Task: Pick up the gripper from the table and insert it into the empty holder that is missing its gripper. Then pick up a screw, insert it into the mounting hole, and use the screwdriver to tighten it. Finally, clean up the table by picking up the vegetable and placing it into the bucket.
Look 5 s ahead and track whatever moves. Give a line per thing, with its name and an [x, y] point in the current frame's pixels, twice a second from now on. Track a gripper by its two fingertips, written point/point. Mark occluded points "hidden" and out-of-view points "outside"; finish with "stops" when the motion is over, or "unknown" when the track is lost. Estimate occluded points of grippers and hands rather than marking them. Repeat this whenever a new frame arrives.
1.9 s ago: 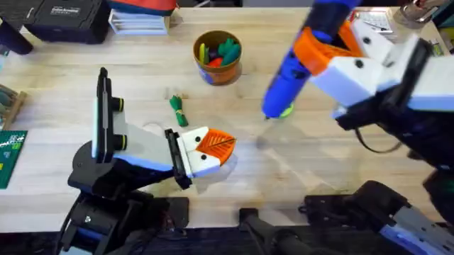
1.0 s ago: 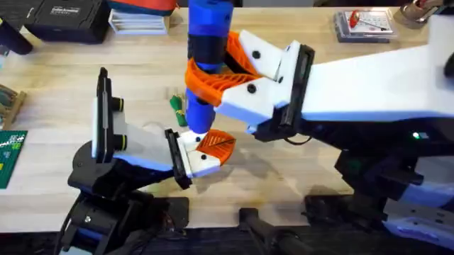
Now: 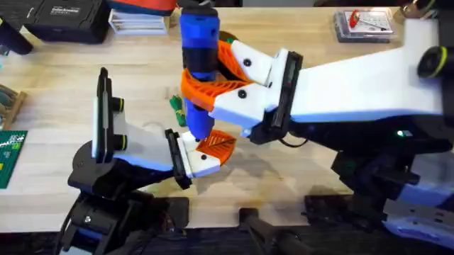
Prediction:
blue electric screwdriver: [199, 70] [199, 69] [198, 66] [197, 67] [197, 65] [198, 66] [199, 68] [196, 64] [176, 42] [207, 33] [286, 53]
right gripper: [185, 69]/[208, 44] [185, 68]/[208, 43] [183, 65]/[207, 41] [182, 67]/[206, 43] [183, 64]/[208, 40] [184, 65]/[208, 41] [185, 66]/[208, 42] [180, 62]/[204, 38] [153, 33]/[182, 11] [183, 24]/[208, 2] [265, 50]/[282, 32]

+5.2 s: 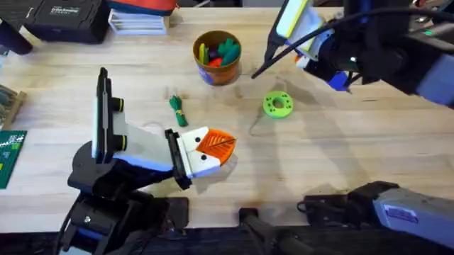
blue electric screwdriver: [323, 66] [313, 86] [314, 76] stops
green toy vegetable bundle: [179, 111] [179, 111] [179, 111] [179, 111] [179, 111] [179, 111] [178, 112] [178, 112] [175, 81] [201, 50] [206, 51]
left gripper: [236, 141]/[236, 138] [236, 141]/[236, 138] [236, 141]/[236, 138] [245, 157]/[225, 118] [196, 136]/[212, 114] [148, 116]/[199, 110] [159, 116]/[192, 112] [170, 116]/[186, 113] [171, 83]/[180, 82] [196, 51]/[206, 49] [191, 48]/[228, 36]
right gripper: [302, 65]/[316, 51] [297, 88]/[305, 74] [292, 87]/[316, 51] [292, 81]/[329, 38] [290, 79]/[328, 44] [289, 77]/[327, 49] stops

